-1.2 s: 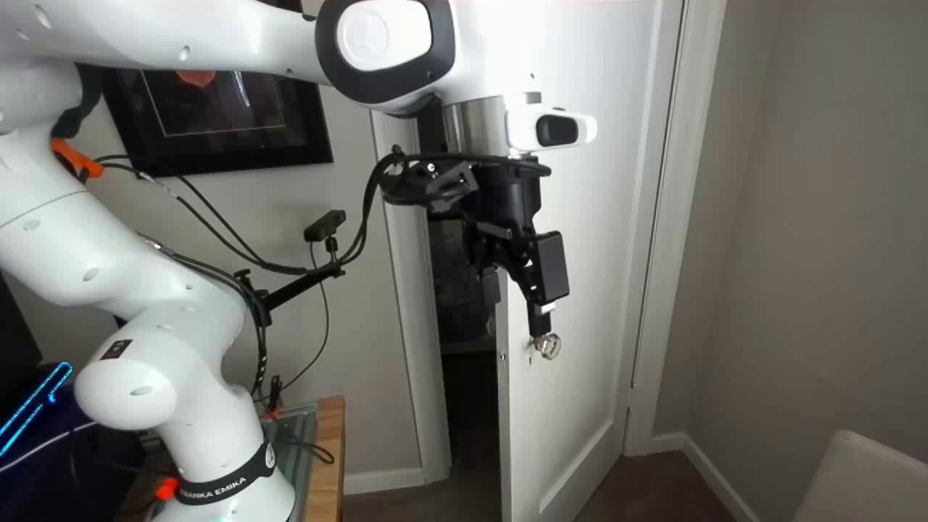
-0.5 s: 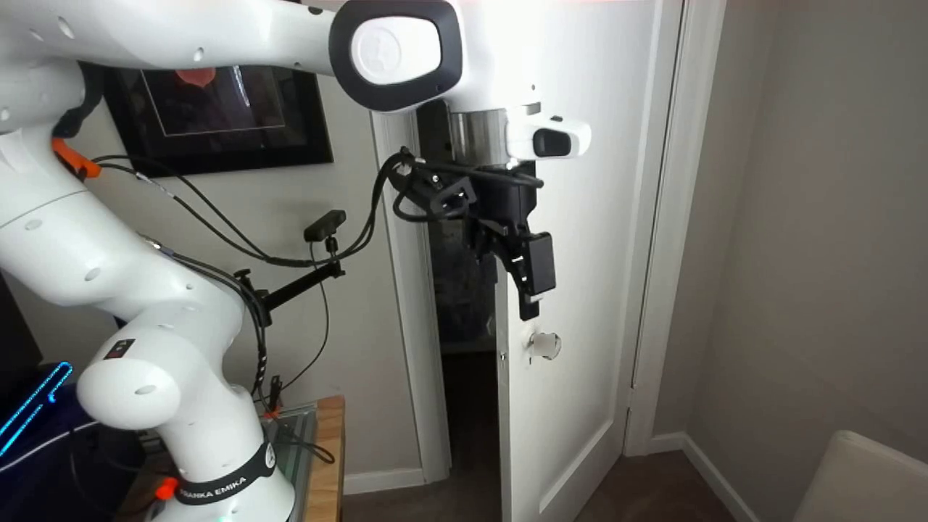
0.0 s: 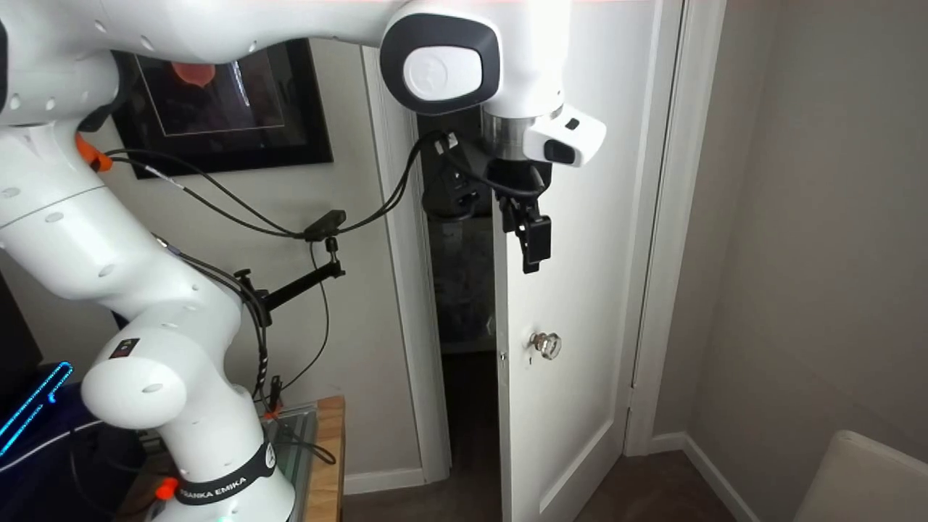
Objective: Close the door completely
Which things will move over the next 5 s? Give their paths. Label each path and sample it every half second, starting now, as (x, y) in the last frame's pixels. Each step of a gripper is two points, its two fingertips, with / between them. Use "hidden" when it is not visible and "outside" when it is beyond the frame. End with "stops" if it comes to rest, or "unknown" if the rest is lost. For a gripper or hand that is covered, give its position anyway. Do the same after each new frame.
white door: (574, 246) (574, 246) (568, 246) (561, 246) (554, 246) (543, 243) (535, 239) (531, 235) stops
gripper: (530, 272)/(512, 234) (546, 234)/(537, 188) (543, 222)/(533, 177) (537, 218)/(522, 175) (503, 212)/(484, 174) (473, 207)/(449, 175) (480, 195)/(451, 168) (481, 190)/(451, 165) (463, 188)/(431, 165) (449, 191)/(418, 177) (459, 178)/(429, 174)

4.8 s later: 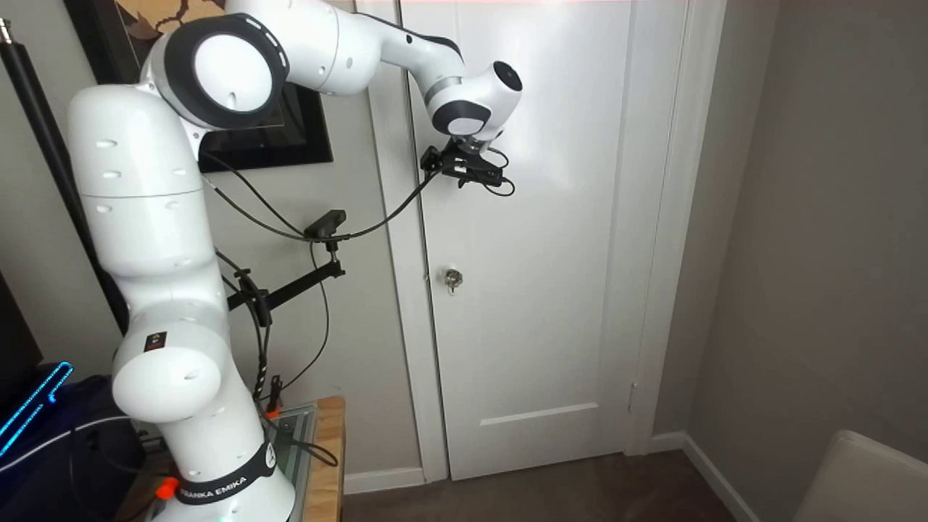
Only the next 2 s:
gripper: (460, 184)/(429, 177) (459, 178)/(429, 175) (459, 178)/(430, 176) (473, 173)/(442, 170) (476, 165)/(441, 156)

